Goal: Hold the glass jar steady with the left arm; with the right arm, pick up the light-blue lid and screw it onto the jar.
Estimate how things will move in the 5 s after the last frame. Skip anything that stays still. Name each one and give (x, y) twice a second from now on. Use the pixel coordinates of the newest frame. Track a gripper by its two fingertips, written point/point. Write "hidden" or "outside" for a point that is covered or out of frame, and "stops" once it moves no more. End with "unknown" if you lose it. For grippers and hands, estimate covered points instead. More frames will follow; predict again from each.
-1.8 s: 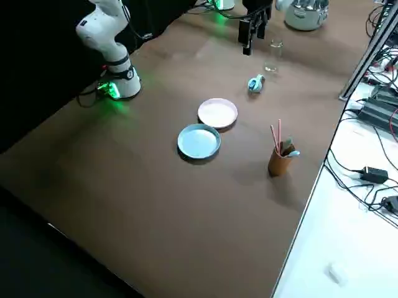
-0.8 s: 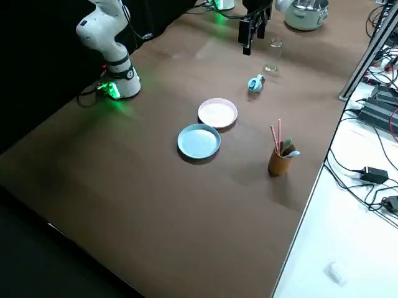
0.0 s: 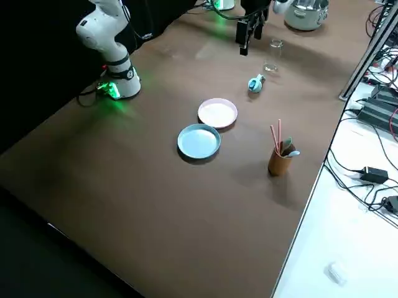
left gripper: (244, 55)/(257, 39) (244, 61)/(261, 48) (245, 67)/(266, 58) (245, 74)/(269, 67) (246, 80)/(269, 74) (248, 87)/(269, 80) (248, 88)/(269, 82) (247, 87)/(267, 82) stops
right gripper: outside outside outside (297, 17)/(311, 28) (290, 24)/(304, 35) (283, 31)/(297, 42) (278, 38)/(293, 47) (274, 44)/(289, 50) (271, 49)/(286, 54) (267, 53)/(282, 57) (264, 57)/(278, 61)

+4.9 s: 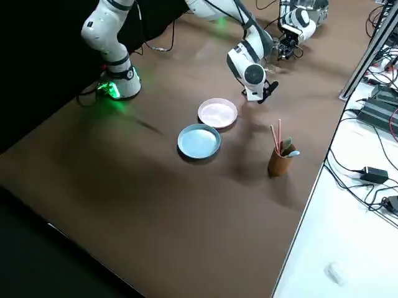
light-blue lid with handle: hidden hidden hidden hidden hidden (272, 61) (274, 54) (278, 46) (281, 42) (284, 38) (285, 32)
left gripper: (248, 88)/(265, 83) (251, 86)/(262, 83) (255, 83)/(266, 80) (258, 80)/(270, 77) (262, 73)/(273, 70) (266, 66)/(277, 63) (268, 55)/(281, 53) (271, 46)/(284, 45) (274, 42)/(288, 41) (277, 37)/(291, 36) (278, 32)/(292, 31)
right gripper: (264, 57)/(279, 60) (263, 60)/(277, 65) (263, 61)/(277, 66) stops

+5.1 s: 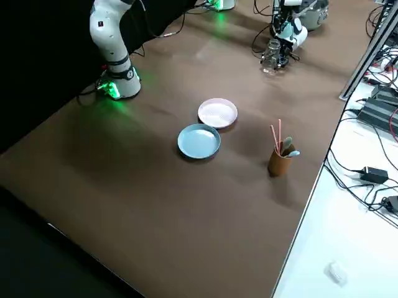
light-blue lid with handle: (285, 30) (282, 32) (280, 33) (278, 34) (277, 34) (277, 34) (277, 34) (276, 36) (276, 37) stops
left gripper: (279, 30)/(292, 29) (275, 32)/(289, 31) (273, 33)/(286, 32) (272, 34)/(285, 32) (271, 34)/(284, 32) (271, 34)/(284, 32) (271, 34)/(283, 32) (272, 37)/(282, 32) (274, 39)/(280, 32) (275, 41)/(279, 32) (278, 42)/(280, 33)

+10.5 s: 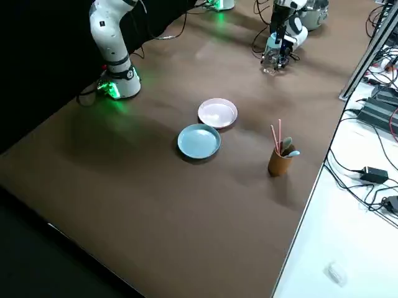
left gripper: (277, 44)/(274, 35) (277, 44)/(274, 35) (276, 44)/(275, 35) (274, 44)/(277, 35) (273, 44)/(279, 36) (271, 43)/(281, 37) (269, 42)/(283, 39) (269, 40)/(283, 40) (269, 39)/(283, 41) (269, 37)/(284, 42) (269, 40)/(287, 44)

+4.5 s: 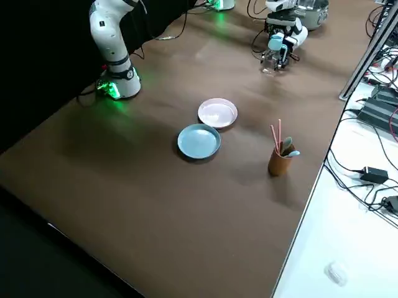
light-blue lid with handle: (277, 43) (277, 44) (278, 44) (276, 42) (274, 40) (279, 41) (284, 42) (286, 43) stops
clear glass jar: (272, 58) (272, 57) (272, 57) (271, 57) (271, 56) (274, 57) (278, 57) stops
left gripper: (269, 37)/(284, 42) (269, 40)/(287, 44) (269, 43)/(290, 47) (271, 58)/(294, 60) (274, 73)/(298, 73) (268, 70)/(292, 65) (263, 67)/(287, 57) (254, 54)/(275, 40) (241, 35)/(258, 18) (236, 39)/(253, 22) (230, 42)/(248, 25)
right gripper: (261, 62)/(275, 70) (261, 62)/(275, 69) (261, 61)/(275, 69) (261, 61)/(275, 69) (262, 61)/(275, 68) (265, 61)/(280, 68) (269, 61)/(284, 68) (274, 59)/(291, 65) (280, 54)/(299, 60) (290, 41)/(308, 49) (300, 29)/(317, 39)

